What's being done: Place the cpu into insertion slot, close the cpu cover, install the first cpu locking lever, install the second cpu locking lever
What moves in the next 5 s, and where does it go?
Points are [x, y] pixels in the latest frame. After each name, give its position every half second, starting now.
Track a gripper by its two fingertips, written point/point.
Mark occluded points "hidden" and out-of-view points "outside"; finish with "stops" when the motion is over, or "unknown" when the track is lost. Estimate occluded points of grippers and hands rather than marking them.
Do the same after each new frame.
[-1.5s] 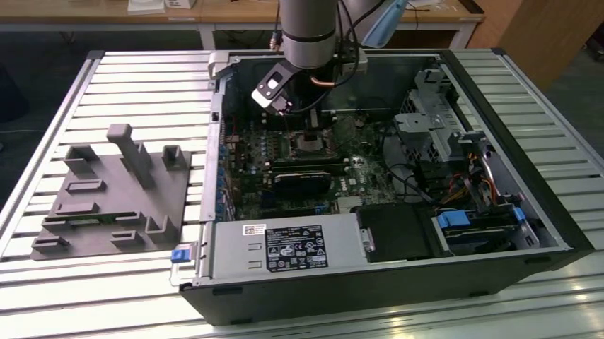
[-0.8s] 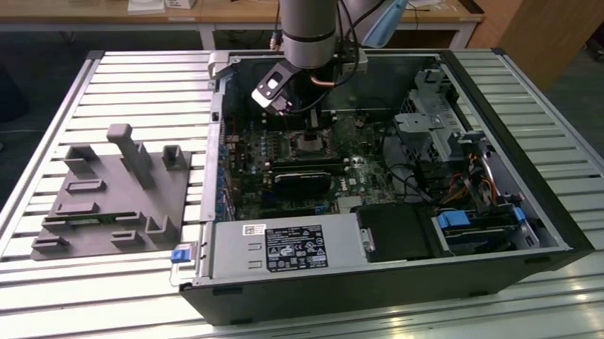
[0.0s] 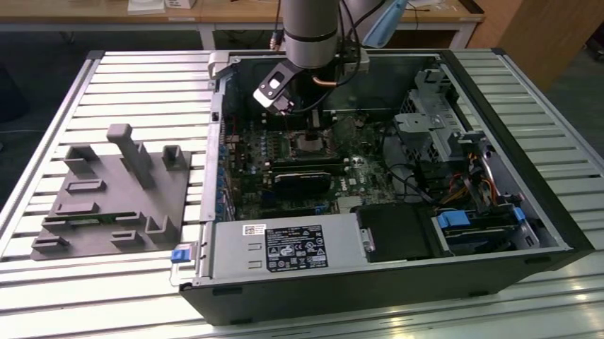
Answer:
gripper: [313, 145]/[313, 145] [313, 143]/[313, 142] [313, 139]/[313, 139] [314, 135]/[314, 135] [314, 132]/[314, 131] stops

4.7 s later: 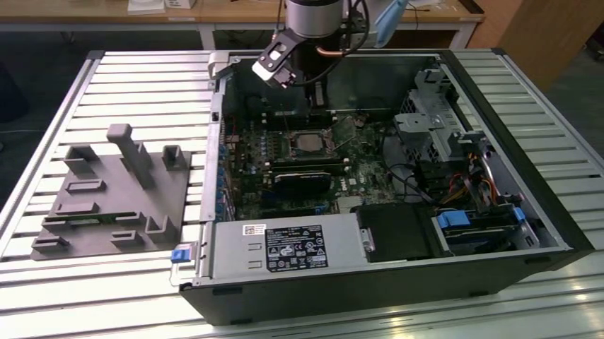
gripper: [315, 129]/[315, 128] [318, 128]/[318, 128] [321, 128]/[321, 128] [324, 128]/[324, 128] [329, 128]/[329, 127] [336, 127]/[336, 127] [342, 127]/[342, 126] [347, 126]/[347, 126] [353, 126]/[353, 126] [358, 126]/[358, 125] [363, 125]/[363, 125]

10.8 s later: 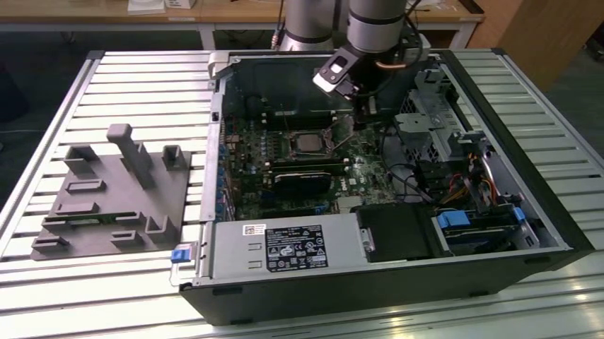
metal CPU socket cover: [342, 130] [340, 129] [339, 128] [337, 128] [335, 127] [332, 127] [330, 126] [325, 128] [313, 138] stops
gripper: [358, 134]/[358, 134] [357, 134]/[356, 134] [354, 134]/[354, 134] [352, 134]/[352, 134] [349, 135]/[349, 134] [345, 135]/[345, 135] [342, 135]/[342, 135] [337, 136]/[337, 135] [333, 136]/[333, 136] [330, 136]/[330, 136] [327, 137]/[327, 137]

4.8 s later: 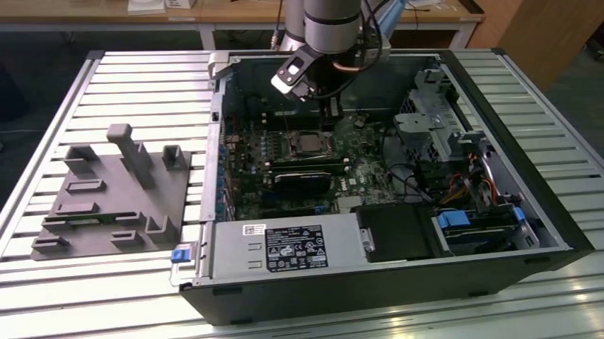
gripper: [327, 136]/[327, 136] [326, 138]/[326, 137] [322, 139]/[322, 139] [317, 142]/[317, 141] stops

